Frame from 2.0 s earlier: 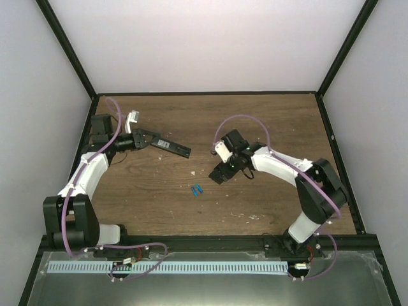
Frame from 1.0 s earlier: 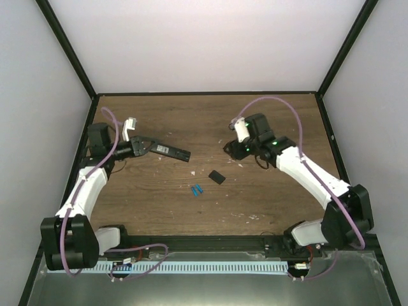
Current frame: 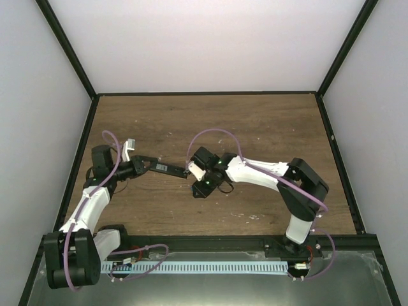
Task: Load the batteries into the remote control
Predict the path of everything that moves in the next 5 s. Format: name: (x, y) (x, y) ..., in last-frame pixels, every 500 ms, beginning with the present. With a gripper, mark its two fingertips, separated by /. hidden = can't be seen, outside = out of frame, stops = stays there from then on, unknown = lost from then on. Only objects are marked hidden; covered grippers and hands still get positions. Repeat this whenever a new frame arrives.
blue battery: hidden hidden hidden (194, 193) hidden (197, 173) (190, 171) (186, 169) (186, 169) (184, 169) (181, 168)
robot's left gripper: (156, 160)/(157, 160) (155, 160)/(156, 159) (155, 161)/(156, 160) (154, 159)/(154, 159) (152, 159)/(152, 158) (154, 158)/(154, 157) (156, 155)/(156, 155) stops
robot's right gripper: (195, 195)/(200, 190) (192, 192)/(196, 188) (191, 192)/(195, 187) (190, 191)/(193, 187) (192, 189)/(193, 188) (192, 172)/(193, 171) (180, 161)/(180, 161) (176, 161)/(177, 160) (178, 163)/(178, 163) (180, 166)/(180, 164) (180, 168)/(182, 163)

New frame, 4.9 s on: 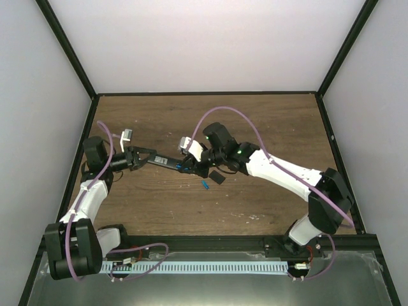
robot's right gripper: (180, 168)/(181, 164) (180, 165)/(183, 157) (178, 153)/(186, 146) (185, 140)/(201, 132) (199, 113)/(225, 105) (187, 150)/(207, 152) (175, 162)/(191, 165) (173, 162)/(187, 164) (175, 163)/(185, 165) stops

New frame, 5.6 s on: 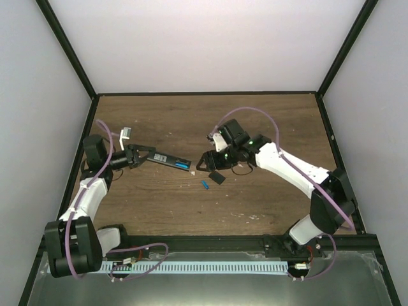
black remote control: (168, 160) (167, 159) (167, 158) (166, 157) (166, 157) (167, 159) (173, 165) (178, 169) stops
blue battery: (182, 166) (181, 164) (181, 163) (181, 163) (181, 163) (181, 164) (187, 172) (191, 177) stops
blue battery: (205, 184) (205, 184) hidden hidden hidden hidden (200, 154) (200, 163) (195, 172) (195, 176) (195, 176)
robot's left gripper: (155, 150)/(155, 150) (155, 149)/(155, 148) (155, 148)/(155, 148) (154, 148)/(155, 147) (154, 148)/(155, 147) (155, 148)/(155, 148) (162, 154)/(162, 153) (168, 158)/(168, 158) (171, 160)/(171, 159) stops
robot's right gripper: (199, 167)/(212, 165) (210, 187)/(217, 184) (207, 189)/(212, 186) (206, 189)/(210, 186) (207, 187)/(208, 186) (214, 180)/(215, 180) (204, 156)/(205, 156) (203, 167)/(204, 166) (199, 175)/(200, 175) (199, 179)/(200, 179) (199, 179)/(200, 178)

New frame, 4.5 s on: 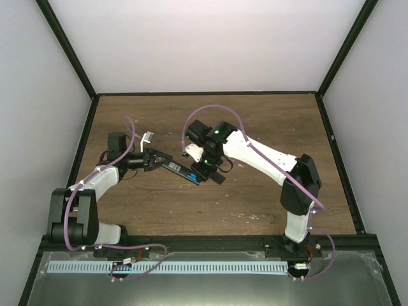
black remote control: (179, 170) (179, 168) (179, 167) (180, 167) (182, 168) (182, 165) (183, 156) (183, 147) (182, 145) (180, 142) (180, 142)
blue battery: (192, 178) (192, 177) (192, 175) (194, 175) (195, 177) (196, 173) (197, 162) (197, 152) (196, 148) stops
blue battery: (195, 177) (195, 176) (194, 173) (196, 173) (197, 175) (197, 171) (198, 160) (198, 149) (198, 146) (196, 143) (196, 143)
robot's left gripper: (172, 158)/(172, 158) (172, 157)/(172, 157) (172, 155)/(172, 155) (172, 155)/(173, 155) (173, 157)/(173, 156) (173, 155)/(173, 155) (172, 146)/(172, 146) (170, 137)/(170, 137) (169, 137)/(168, 136) (167, 134)/(167, 134) (166, 133)/(166, 132)
robot's right gripper: (199, 179)/(200, 179) (199, 179)/(200, 178) (198, 175)/(199, 175) (195, 172)/(197, 170) (194, 169)/(198, 164) (190, 160)/(201, 149) (203, 147)/(218, 143) (200, 140)/(211, 142) (200, 139)/(208, 142) (199, 139)/(205, 142) (200, 139)/(204, 141)

